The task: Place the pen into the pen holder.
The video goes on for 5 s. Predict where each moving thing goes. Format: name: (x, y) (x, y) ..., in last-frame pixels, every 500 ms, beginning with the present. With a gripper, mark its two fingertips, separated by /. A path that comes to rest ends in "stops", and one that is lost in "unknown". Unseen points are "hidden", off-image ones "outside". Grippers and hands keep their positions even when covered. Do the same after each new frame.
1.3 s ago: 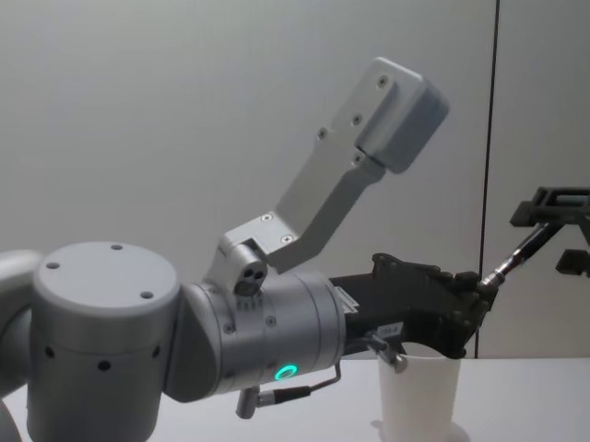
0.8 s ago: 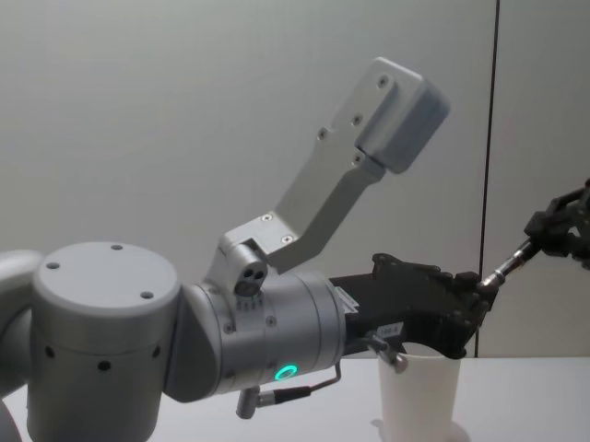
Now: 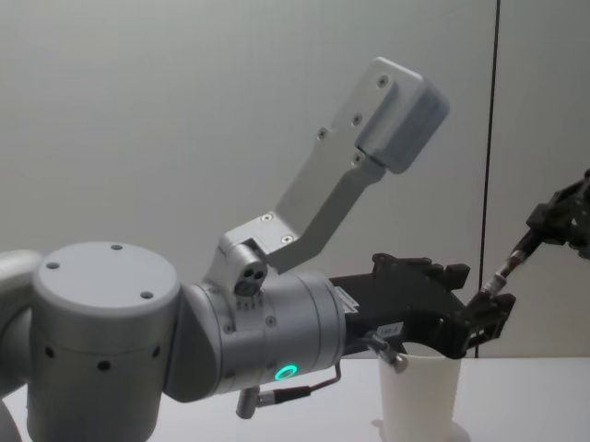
black and silver pen: (501, 274) (516, 258) (535, 232) (532, 218) (512, 218) (491, 218) (478, 221) (465, 239) (451, 253) (438, 268) (429, 295)
left gripper: (463, 273)/(507, 302) (449, 264)/(523, 313) (443, 262)/(527, 317) stops
right gripper: (535, 220)/(547, 234) (545, 198)/(556, 211) (555, 167)/(565, 178) (544, 154)/(552, 163) (521, 156)/(528, 164) (498, 158)/(504, 164) (484, 164)/(491, 168) (469, 180)/(477, 184) (453, 196)/(460, 201) (440, 210)/(447, 215) (430, 223)/(440, 227)

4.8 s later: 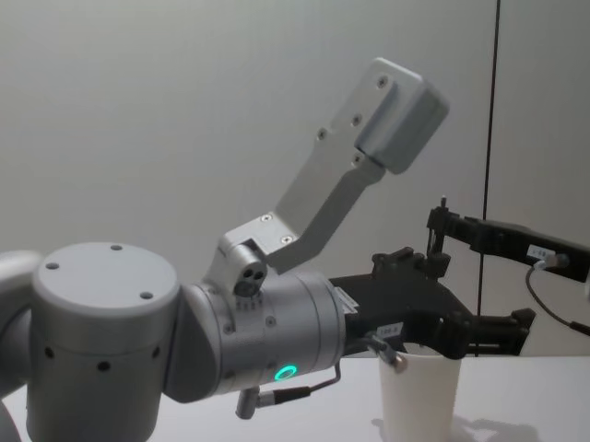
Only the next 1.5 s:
black and silver pen: (432, 275) (424, 324) (428, 352) (429, 352)
right gripper: (434, 218)/(442, 223) (424, 231)/(437, 233) (410, 239)/(442, 239) (409, 235)/(451, 235)

